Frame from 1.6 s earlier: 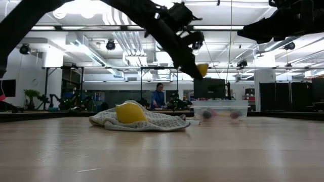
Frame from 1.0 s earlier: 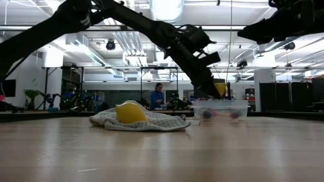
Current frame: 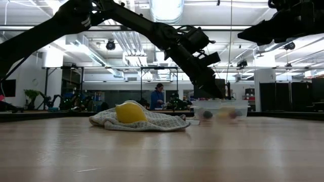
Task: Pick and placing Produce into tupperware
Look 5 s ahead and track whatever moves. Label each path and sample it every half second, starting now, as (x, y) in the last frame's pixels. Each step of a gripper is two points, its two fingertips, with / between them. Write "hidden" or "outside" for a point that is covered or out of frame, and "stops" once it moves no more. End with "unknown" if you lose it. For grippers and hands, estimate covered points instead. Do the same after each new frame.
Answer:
yellow lemon: (131, 114) (131, 114) (131, 114) (131, 114) (131, 114) (132, 115) (131, 110) (135, 102) (161, 93) (187, 84) (206, 83)
robot's left gripper: (218, 94)/(221, 96) (203, 82)/(203, 86) (168, 69)/(165, 71) (139, 87)/(133, 91) (135, 108)/(128, 115) (136, 113)/(129, 120) (135, 113)/(130, 119) (136, 98)/(130, 101) (159, 86)/(156, 90) (186, 82)/(185, 86) (204, 80)/(204, 83)

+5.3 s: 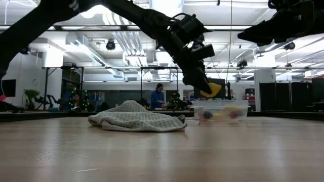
yellow lemon: (211, 90) (214, 97) (212, 96) (212, 103) (214, 112) stops
robot's left gripper: (210, 86)/(210, 91) (213, 93)/(213, 97) (212, 92)/(212, 97) (210, 92)/(212, 97) (209, 85)/(212, 92) (209, 38)/(209, 38) outside (112, 2)/(112, 2) (77, 23)/(77, 23) (71, 38)/(71, 38) (72, 36)/(72, 36)
robot's right gripper: (243, 33)/(238, 37) (244, 34)/(238, 38) (244, 34)/(238, 38) (244, 34)/(238, 38) (244, 34)/(238, 38) (243, 34)/(238, 37) (243, 33)/(238, 37) (243, 33)/(238, 36) (243, 31)/(238, 35) (243, 30)/(237, 34) (251, 28)/(250, 28)

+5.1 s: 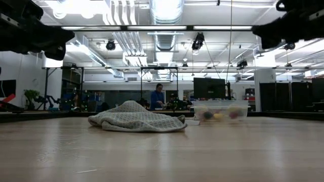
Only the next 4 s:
robot's right gripper: (253, 30)/(253, 30) (263, 42)/(263, 42) stops

